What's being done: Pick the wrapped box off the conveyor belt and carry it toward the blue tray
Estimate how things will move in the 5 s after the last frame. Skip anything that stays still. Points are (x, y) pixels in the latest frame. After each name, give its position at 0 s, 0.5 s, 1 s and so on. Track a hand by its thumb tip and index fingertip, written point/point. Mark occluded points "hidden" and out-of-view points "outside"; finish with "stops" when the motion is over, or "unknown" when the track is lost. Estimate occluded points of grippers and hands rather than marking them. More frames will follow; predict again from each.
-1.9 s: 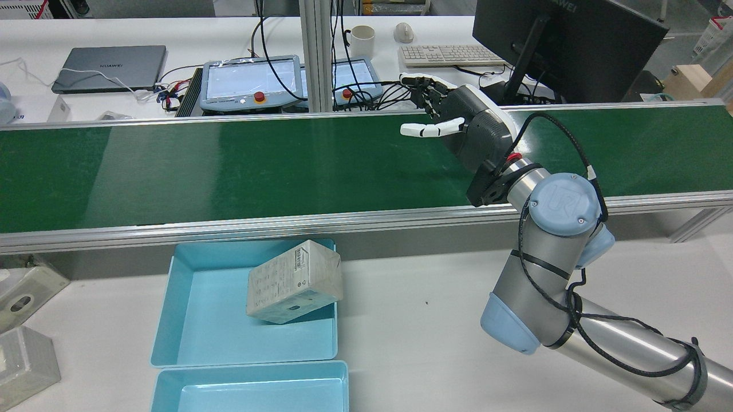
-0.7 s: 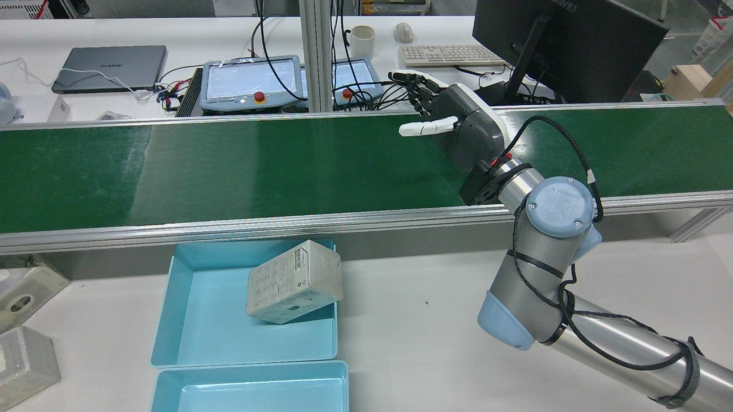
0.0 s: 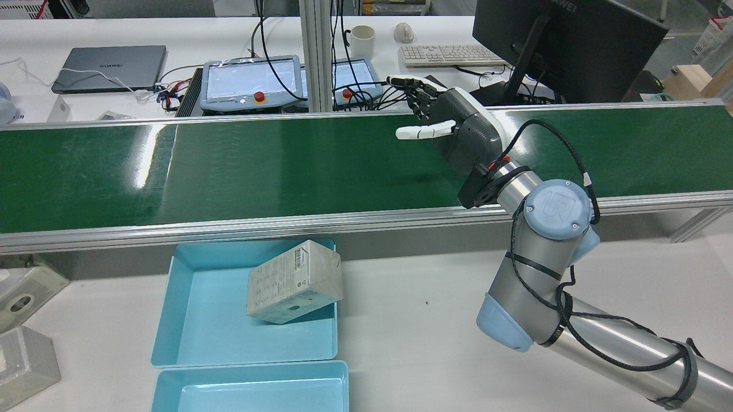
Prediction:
white plastic-wrapped box: hidden hidden hidden hidden (2, 169) (12, 160) (19, 155) (29, 152) (47, 149) (62, 148) (91, 147)

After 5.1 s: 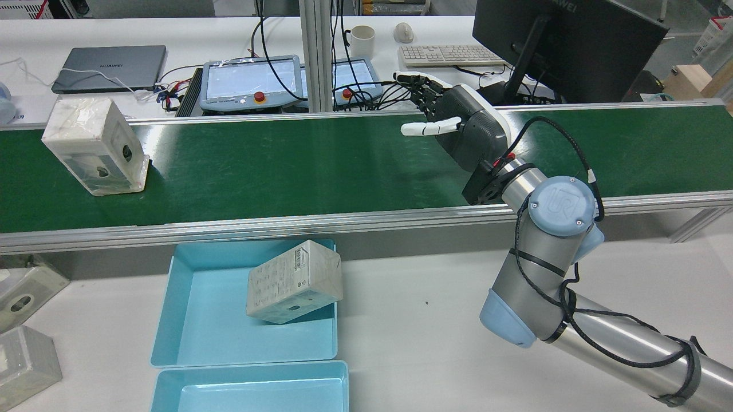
white plastic-wrapped box: (96, 147) (123, 145) (140, 144) (160, 143) (184, 142) (215, 141) (235, 140) (247, 140) (278, 138) (309, 137) (319, 137)
black and white robot hand: (402, 129)/(394, 76) (401, 131)/(393, 77) (401, 132)/(393, 78) (402, 130)/(394, 76) (401, 135)/(391, 80) (399, 141)/(391, 84) (398, 138)/(391, 80) (397, 137)/(392, 79) (397, 137)/(392, 79) (395, 141)/(391, 84) (393, 148)/(390, 91)

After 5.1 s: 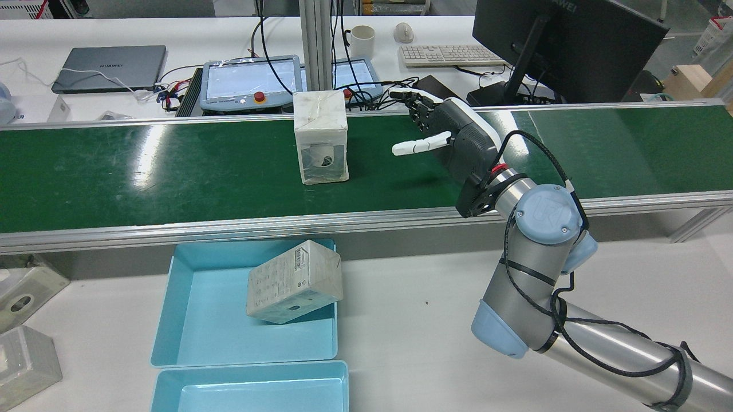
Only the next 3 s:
white plastic-wrapped box: (321, 137) (346, 136) (370, 135) (389, 134) (384, 132) (310, 138) (239, 174)
black and white robot hand: (393, 150)/(389, 93) (393, 155)/(389, 100) (392, 153)/(390, 99) (387, 153)/(389, 102) (372, 156)/(374, 104) (314, 173)/(304, 101) (251, 213)/(233, 133)

